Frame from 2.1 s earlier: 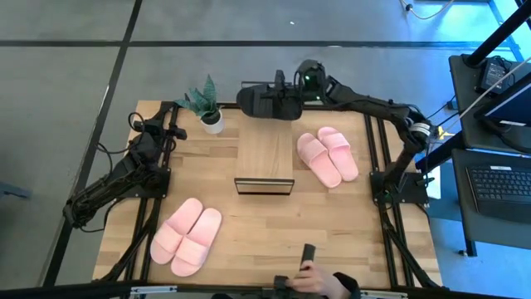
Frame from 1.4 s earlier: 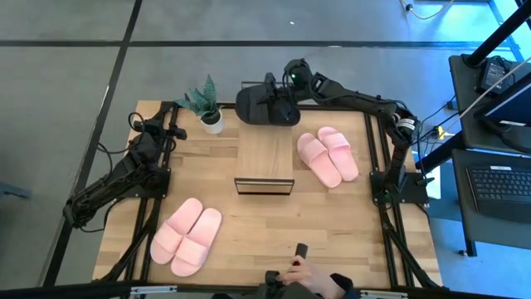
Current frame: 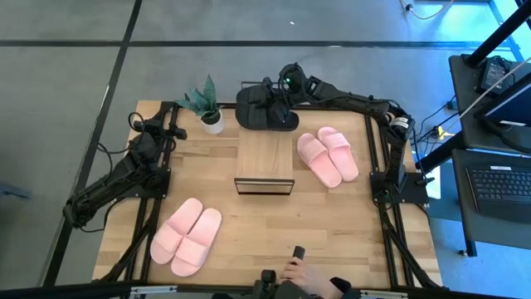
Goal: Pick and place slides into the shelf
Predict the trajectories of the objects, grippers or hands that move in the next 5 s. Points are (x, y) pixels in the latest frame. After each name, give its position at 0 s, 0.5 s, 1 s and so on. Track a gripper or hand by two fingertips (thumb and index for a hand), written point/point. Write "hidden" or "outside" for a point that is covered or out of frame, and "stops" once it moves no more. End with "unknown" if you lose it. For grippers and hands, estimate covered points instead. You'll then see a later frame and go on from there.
human hand: (289, 262)/(280, 277) (288, 263)/(278, 278) (289, 263)/(277, 278) (292, 261)/(277, 279) (293, 263)/(277, 278) (294, 263)/(278, 277) (295, 266)/(278, 277) (312, 278)/(293, 284) outside outside outside
robot's right gripper: (257, 109)/(256, 107) (257, 111)/(255, 108) (257, 108)/(254, 102) (257, 108)/(253, 101) (258, 106)/(255, 98) (259, 107)/(255, 98) (260, 109)/(255, 97) (269, 109)/(264, 95) (295, 123)/(293, 108) (313, 142)/(313, 127) (320, 149)/(321, 135)

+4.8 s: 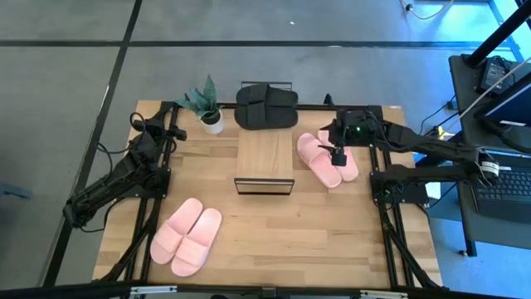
pink slide sandal: (319, 160) (319, 160) (319, 160) (319, 160) (318, 160) (318, 163) (318, 172) (317, 176) (316, 180) (313, 182) (310, 181)
robot's right gripper: (319, 145)/(320, 131) (319, 149)/(321, 135) (325, 148)/(329, 134) (325, 152)/(328, 139) (317, 156)/(318, 143) (313, 147)/(313, 147) (305, 160)/(305, 160) (302, 165)/(302, 165) (300, 170)/(300, 170) (301, 175)/(300, 170) (304, 174)/(303, 166)

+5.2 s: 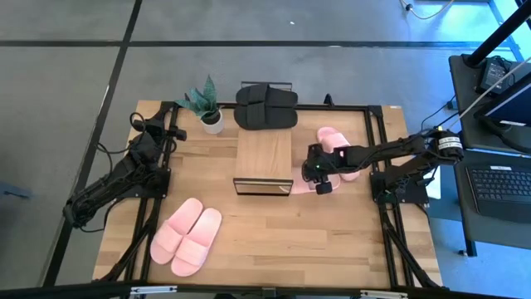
pink slide sandal: (309, 180) (309, 180) (309, 180) (309, 180) (305, 180) (297, 180) (289, 180) (283, 180) (277, 181) (272, 181) (266, 181)
robot's right gripper: (308, 175)/(306, 167) (333, 179)/(332, 171) (343, 184)/(343, 177) (341, 183)/(342, 176) (336, 184)/(336, 176) (335, 184)/(335, 176) (320, 181)/(320, 173) (306, 185)/(305, 177) (310, 183)/(310, 175) (301, 184)/(301, 176) (299, 185)/(299, 178)

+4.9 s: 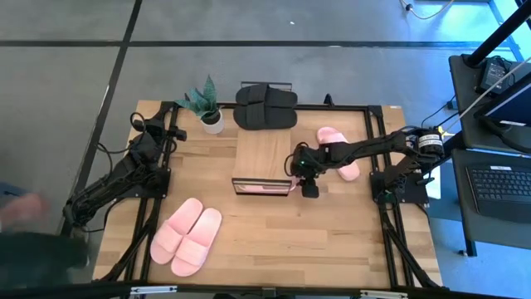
pink slide sandal: (339, 154) (339, 154) (339, 154) (338, 153) (334, 151) (320, 158) (314, 163) (311, 165) stops
robot's right gripper: (297, 185)/(297, 177) (314, 164)/(317, 157) (332, 145)/(333, 137) (336, 148)/(337, 140) (329, 142)/(329, 140) (313, 145)/(313, 145) (304, 155)/(304, 155) (301, 161)/(301, 161) (301, 164)/(300, 161) (305, 160)/(302, 151) (320, 173)/(321, 163)

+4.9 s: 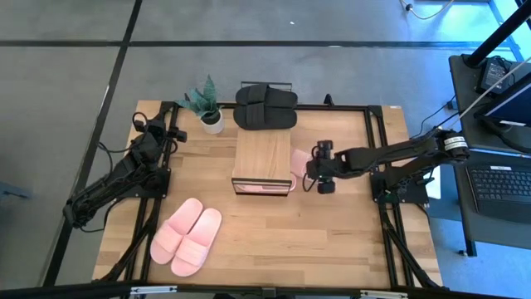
pink slide sandal: (309, 168) (309, 168) (309, 168) (309, 168) (301, 166) (289, 163) (277, 161) (269, 159) stops
robot's right gripper: (315, 170)/(314, 159) (331, 171)/(337, 163) (330, 176)/(336, 170) (329, 175)/(333, 171) (325, 166)/(325, 166) (314, 151)/(314, 151) (301, 148)/(301, 148) (292, 149)/(292, 149) (291, 154)/(291, 154) (289, 158)/(289, 157) (288, 160)/(290, 154)

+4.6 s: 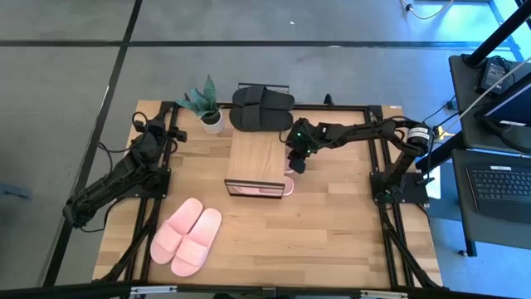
robot's left gripper: (163, 111)/(174, 114) (163, 111)/(174, 114) (163, 111)/(174, 114) (166, 111)/(178, 115) (194, 123)/(200, 134) (202, 145)/(202, 159) (227, 166)/(225, 180) (224, 200)/(221, 215) (216, 227)/(212, 241) (198, 222)/(195, 236) (205, 222)/(202, 236)
robot's right gripper: (289, 158)/(289, 157) (288, 161)/(290, 154) (289, 158)/(291, 149) (308, 148)/(313, 139) (305, 143)/(311, 134) (304, 141)/(309, 132) (304, 141)/(309, 132) (304, 141)/(308, 132) (303, 141)/(308, 132) (301, 138)/(307, 129) (298, 134)/(303, 125)

